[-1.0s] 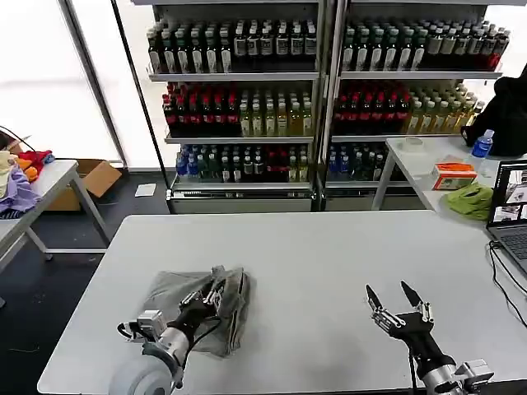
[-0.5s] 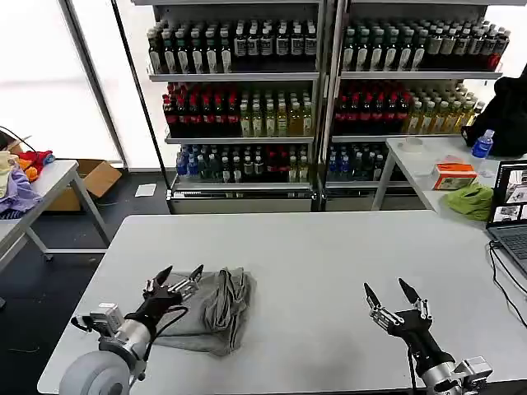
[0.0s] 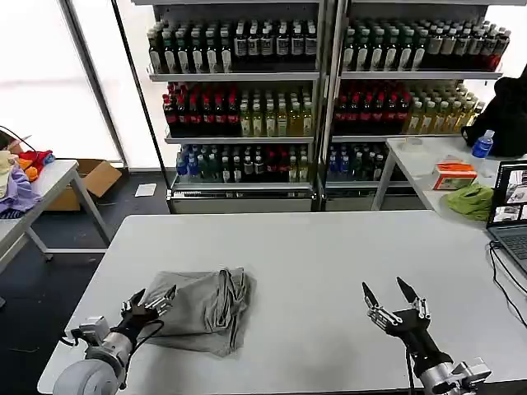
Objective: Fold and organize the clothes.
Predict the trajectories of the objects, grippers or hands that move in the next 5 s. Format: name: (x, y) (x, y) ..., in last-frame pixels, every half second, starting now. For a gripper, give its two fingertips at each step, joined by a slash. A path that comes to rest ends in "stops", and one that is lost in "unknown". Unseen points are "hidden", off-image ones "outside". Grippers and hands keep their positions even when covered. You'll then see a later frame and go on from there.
gray polo shirt: (197, 310) (197, 310) (199, 310) (188, 309) (112, 299) (149, 289) (187, 289) (225, 301) (263, 314) stops
robot's left gripper: (150, 288)/(176, 285) (160, 297)/(162, 297) (167, 297)/(167, 297) (152, 287)/(153, 287) (80, 269)/(81, 269) (111, 253)/(112, 253) (222, 268)/(225, 268) (293, 273)/(317, 269) (254, 250)/(277, 245) (193, 245)/(215, 237) (145, 248)/(170, 240)
robot's right gripper: (363, 280)/(393, 275) (360, 281)/(390, 277) (360, 281)/(391, 277) (366, 274)/(397, 271) (369, 267)/(400, 264) (377, 267)/(408, 265) (380, 273)/(410, 272) (358, 286)/(386, 286) (326, 298)/(352, 298) (296, 301)/(320, 300) (297, 298)/(297, 298)

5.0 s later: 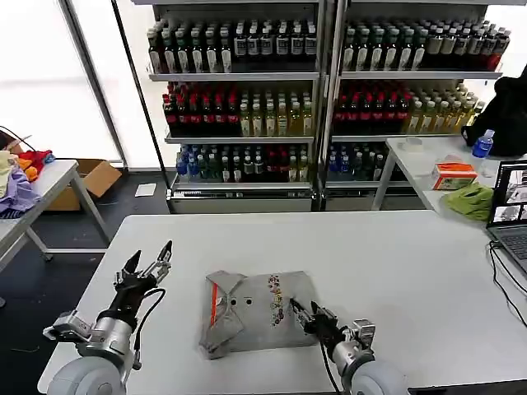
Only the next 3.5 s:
gray polo shirt: (262, 313) (268, 312) (290, 309) (295, 309) stops
robot's left gripper: (145, 248)/(170, 240) (138, 267)/(167, 262) (145, 276)/(175, 272) (141, 273)/(172, 270) (136, 275)/(166, 270) (135, 274)/(165, 268) (131, 273)/(162, 268) (133, 281)/(166, 279)
robot's right gripper: (297, 298)/(297, 298) (302, 295)/(302, 295) (314, 292)/(339, 289) (330, 274)/(358, 270) (290, 271)/(317, 264) (276, 292)/(301, 282) (284, 259)/(313, 252) (347, 263)/(376, 261)

